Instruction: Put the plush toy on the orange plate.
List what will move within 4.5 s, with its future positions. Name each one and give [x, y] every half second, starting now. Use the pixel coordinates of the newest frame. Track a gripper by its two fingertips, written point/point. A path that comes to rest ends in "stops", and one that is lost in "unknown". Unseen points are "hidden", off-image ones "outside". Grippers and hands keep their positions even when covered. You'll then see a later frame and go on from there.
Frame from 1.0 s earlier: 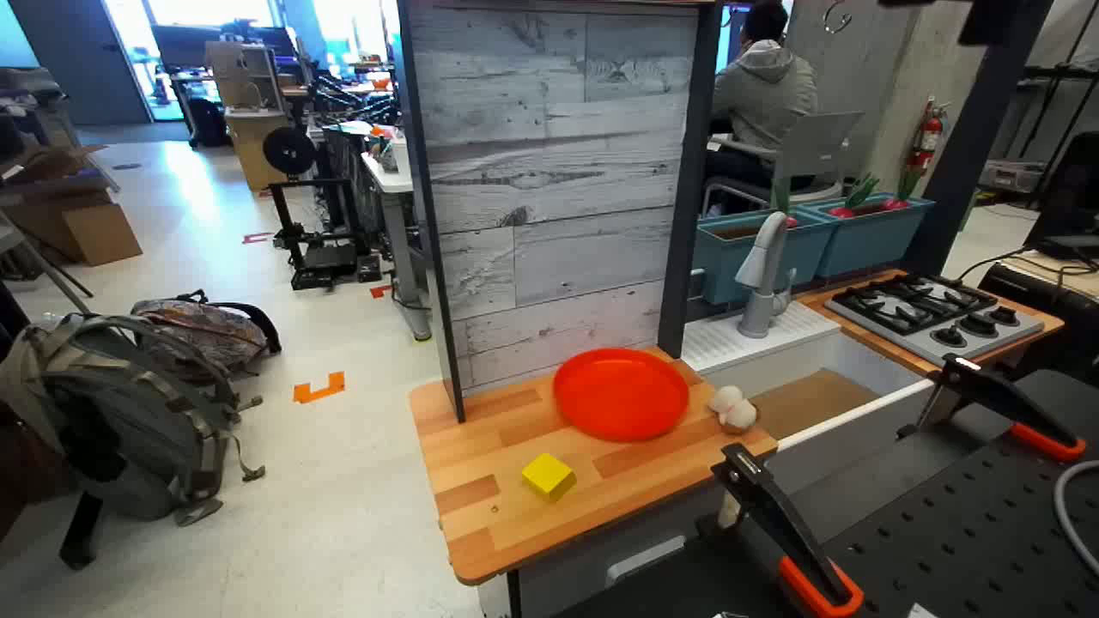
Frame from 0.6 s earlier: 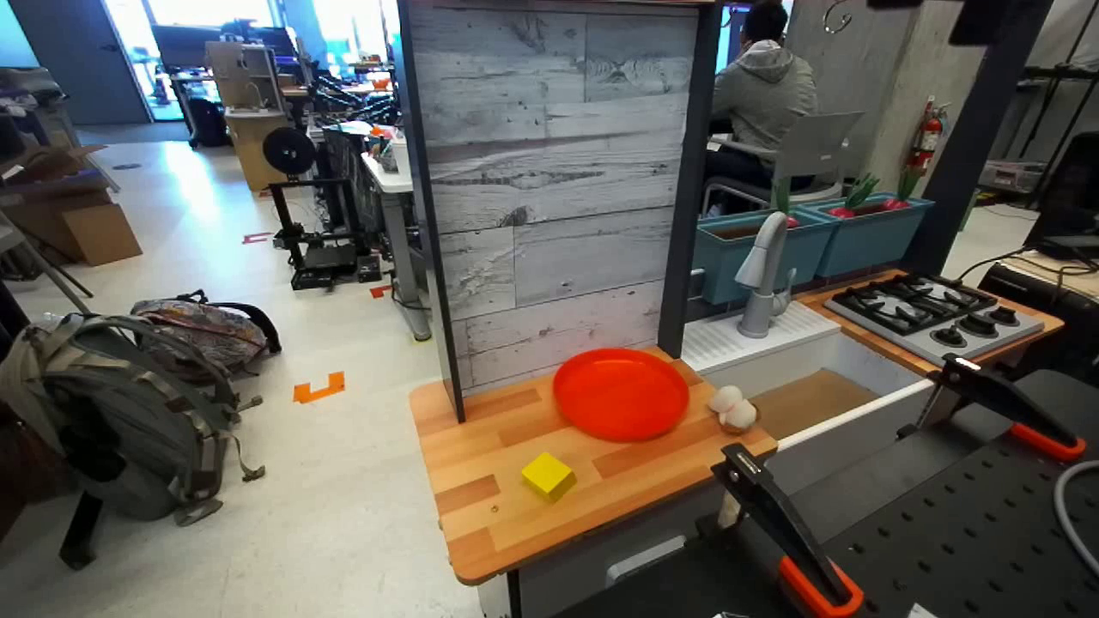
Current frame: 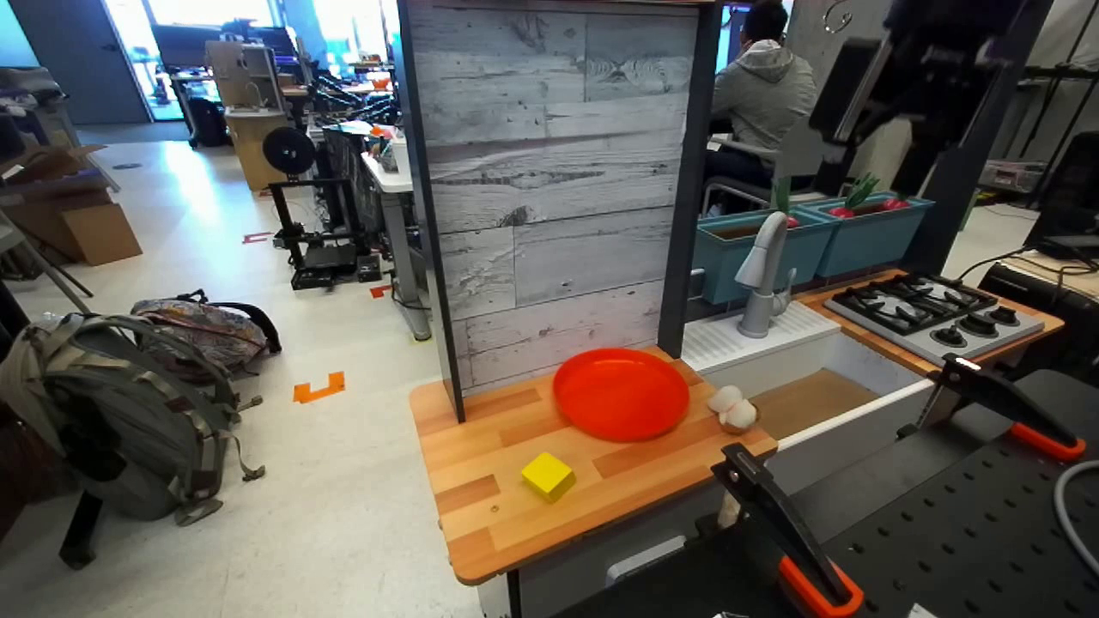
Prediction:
small white plush toy: [733, 409] [733, 409] [733, 409] [733, 409] [735, 406] [732, 401] [723, 381] [704, 367] [676, 371] [653, 381]
gripper: [903, 189]/[831, 190] [856, 312]/[792, 321] [829, 376]/[770, 388] [800, 410]/[743, 425] [773, 411]/[724, 425] [753, 416]/[735, 421] [737, 398]/[733, 399] [719, 365]/[714, 366] [687, 376]/[683, 377] [661, 397]/[657, 398]

